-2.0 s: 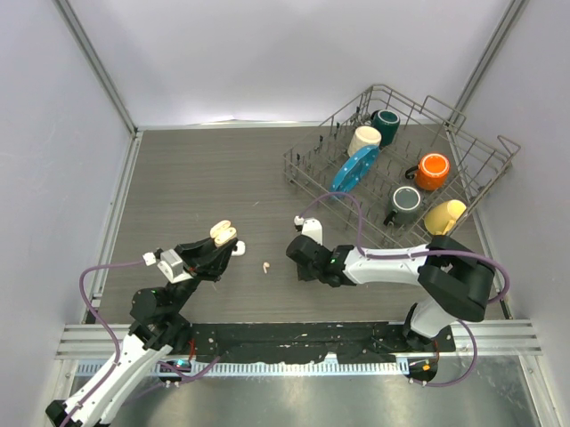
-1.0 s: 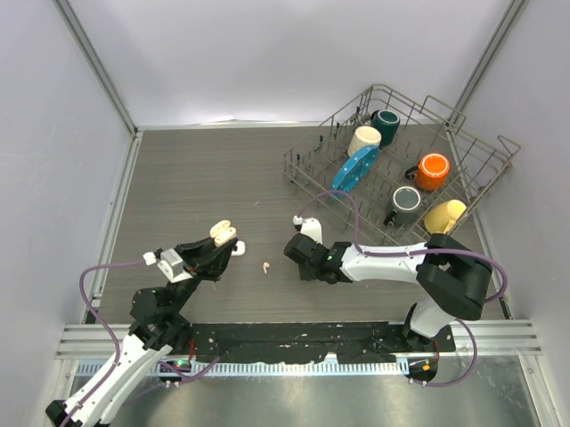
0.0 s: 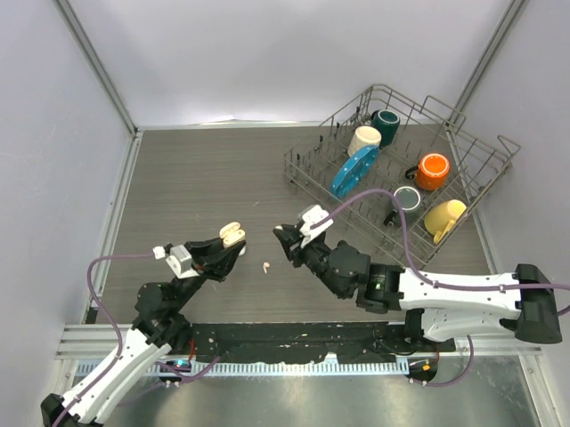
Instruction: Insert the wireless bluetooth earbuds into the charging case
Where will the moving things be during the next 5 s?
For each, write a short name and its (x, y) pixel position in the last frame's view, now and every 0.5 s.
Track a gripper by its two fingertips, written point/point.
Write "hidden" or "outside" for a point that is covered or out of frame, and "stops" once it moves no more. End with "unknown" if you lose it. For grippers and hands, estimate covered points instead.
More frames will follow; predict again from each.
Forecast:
beige charging case: (232, 234) (241, 239) (241, 242) (240, 243) (240, 243) (240, 243) (240, 243) (240, 243) (239, 243) (236, 242) (233, 239)
beige earbud: (279, 228) (259, 232) (251, 235) (247, 239) (246, 239) (244, 240) (244, 239) (245, 239) (245, 240) (243, 240) (239, 240)
robot's left gripper: (238, 233)/(244, 239) (247, 239)/(252, 246) (249, 242)/(253, 249) (248, 242)/(253, 249) (247, 242)/(252, 250) (246, 242)/(251, 250) (246, 242)/(251, 250) (246, 242)/(251, 249) (243, 241)/(248, 249) (242, 240)/(247, 247) (238, 236)/(243, 244)
robot's right gripper: (276, 229)/(281, 225) (256, 232)/(261, 228) (247, 236)/(251, 231) (245, 239)/(249, 234) (242, 240)/(246, 235) (243, 239)/(247, 235) (245, 235)/(249, 230) (244, 238)/(248, 234) (243, 240)/(247, 235) (241, 243)/(246, 237) (233, 248)/(257, 223)

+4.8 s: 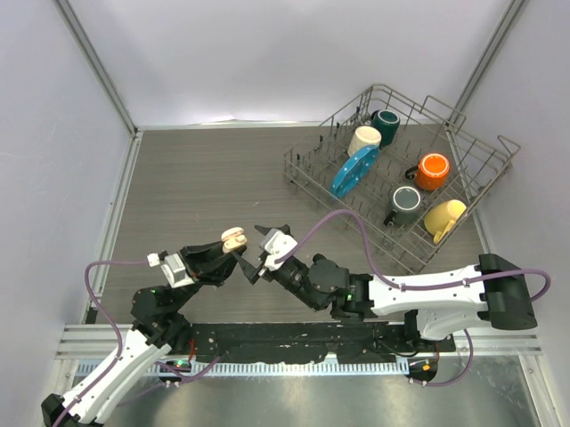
beige charging case: (233, 239) (232, 239) (231, 239) (230, 239) (231, 239) (230, 239) (232, 240) (233, 240) (234, 239) (230, 237) (222, 235)
robot's right gripper: (233, 252)/(254, 227) (264, 202)/(288, 189) (251, 230)/(267, 220) (242, 236)/(255, 228) (241, 235)/(252, 229) (238, 239)/(249, 233) (230, 244)/(235, 242) (231, 244)/(234, 242) (233, 243)/(239, 239) (235, 238)/(250, 229) (269, 214)/(292, 212)

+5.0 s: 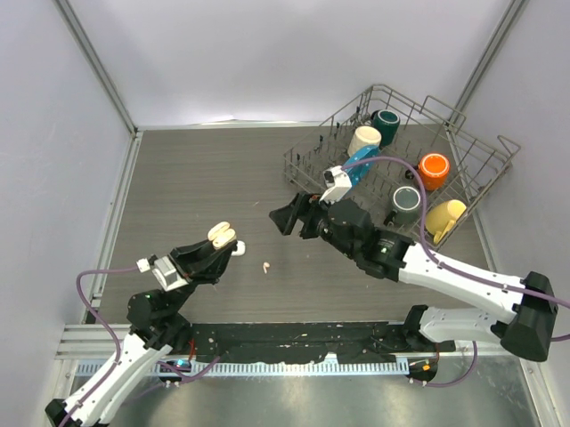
robot's right gripper: (272, 214)/(295, 213) (275, 240)/(297, 242) (266, 249)/(281, 251) (259, 256)/(273, 258) (256, 257)/(270, 258) (260, 258)/(275, 259) (259, 259)/(273, 260) (259, 260)/(272, 261) stops

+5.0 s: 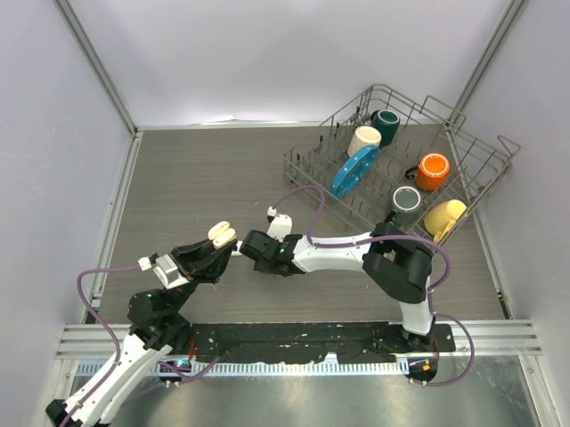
robot's right gripper: (261, 263)/(271, 265) (262, 263)/(271, 264) (264, 262)/(270, 263) (270, 260)/(275, 261) (286, 263)/(295, 264) (286, 264)/(295, 264) (288, 260)/(295, 260) (283, 260)/(295, 260) (286, 263)/(297, 263) stops

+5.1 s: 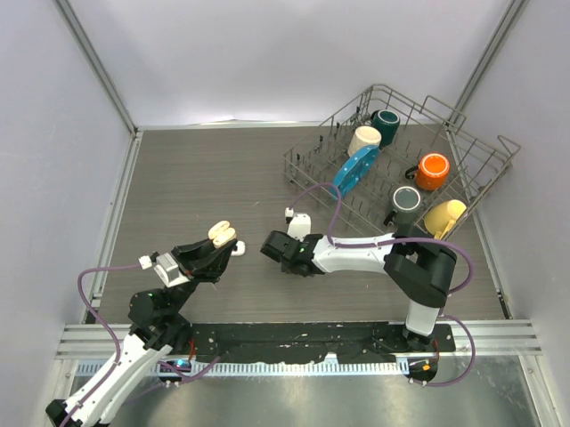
beige earbud: hidden hidden hidden (255, 228) (231, 229) (224, 234) (224, 232) (223, 233) (223, 235) (224, 236) (227, 240)
robot's right gripper: (290, 264)/(296, 264) (291, 256)/(297, 256) (278, 231)/(284, 230) (252, 228)/(257, 226) (225, 231)/(230, 227) (221, 234)/(226, 230) (222, 231)/(228, 227) (221, 233)/(227, 230) (214, 241)/(230, 229) (215, 232)/(241, 213) (255, 178)/(283, 175)

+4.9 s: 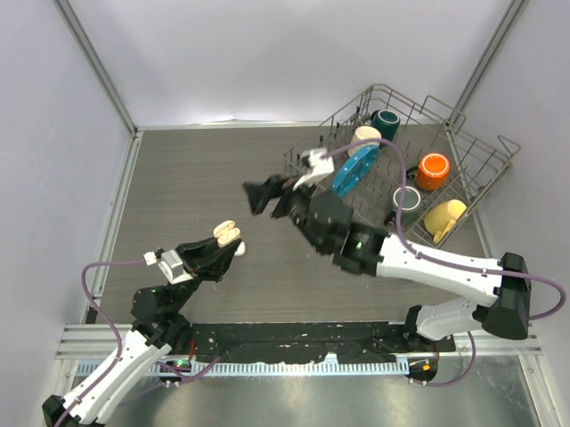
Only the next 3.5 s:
beige charging case: (226, 233) (247, 243) (255, 246) (259, 246) (265, 247) (270, 243) (276, 241) (281, 251)
beige earbud: (233, 233) (252, 245) (261, 249) (264, 248) (268, 250) hidden hidden hidden
beige earbud: (224, 239) (244, 247) (251, 251) (255, 250) (259, 251) hidden hidden hidden
robot's left gripper: (233, 231)/(239, 237) (252, 244)/(257, 250) (259, 247)/(263, 254) (262, 245)/(266, 253) (267, 247)/(271, 255) (269, 249)/(273, 257) (278, 246)/(282, 249) (281, 253)/(287, 254)
robot's right gripper: (245, 185)/(273, 180) (270, 200)/(296, 197) (261, 215)/(285, 210) (273, 256)/(294, 249) (282, 229)/(305, 226) (263, 242)/(284, 237) (308, 229)/(333, 233) (326, 227)/(351, 233)

